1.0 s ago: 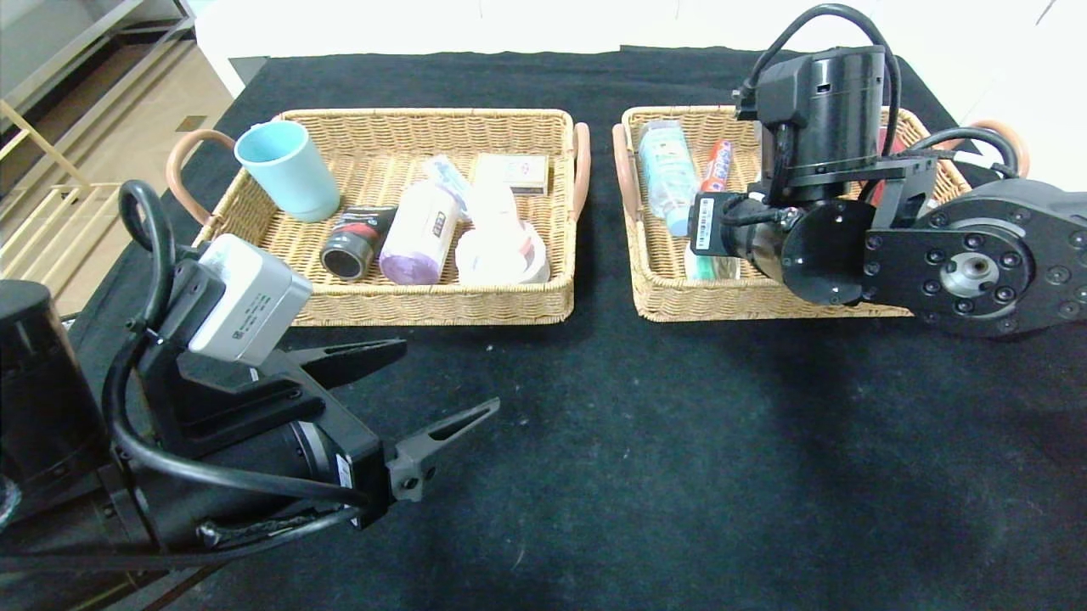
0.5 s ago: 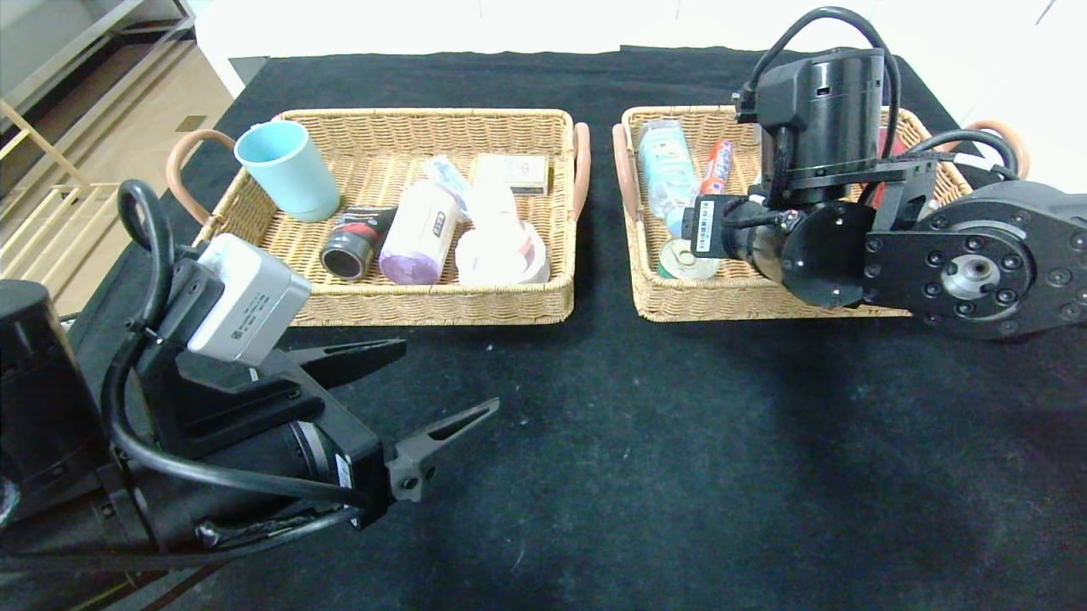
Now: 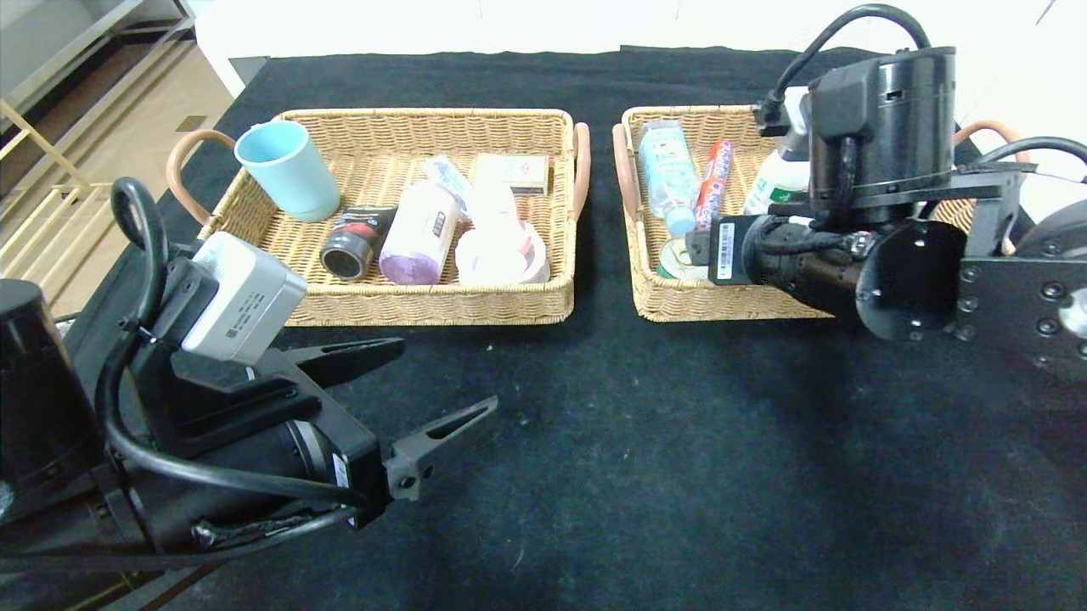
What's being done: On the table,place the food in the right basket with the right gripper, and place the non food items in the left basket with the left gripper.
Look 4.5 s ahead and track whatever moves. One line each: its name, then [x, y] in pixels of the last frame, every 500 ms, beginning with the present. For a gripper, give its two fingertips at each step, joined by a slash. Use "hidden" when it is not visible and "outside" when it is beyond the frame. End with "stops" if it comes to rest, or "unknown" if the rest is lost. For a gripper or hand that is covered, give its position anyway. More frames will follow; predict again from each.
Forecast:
robot's left gripper: [402, 347]/[489, 407] [400, 347]/[487, 406] [335, 332]/[431, 381] [151, 387]/[259, 448] outside outside outside outside outside outside
robot's right gripper: [698, 236]/[794, 234] [755, 291]/[860, 274] [860, 329]/[974, 303] [1044, 407]/outside outside outside outside outside outside outside

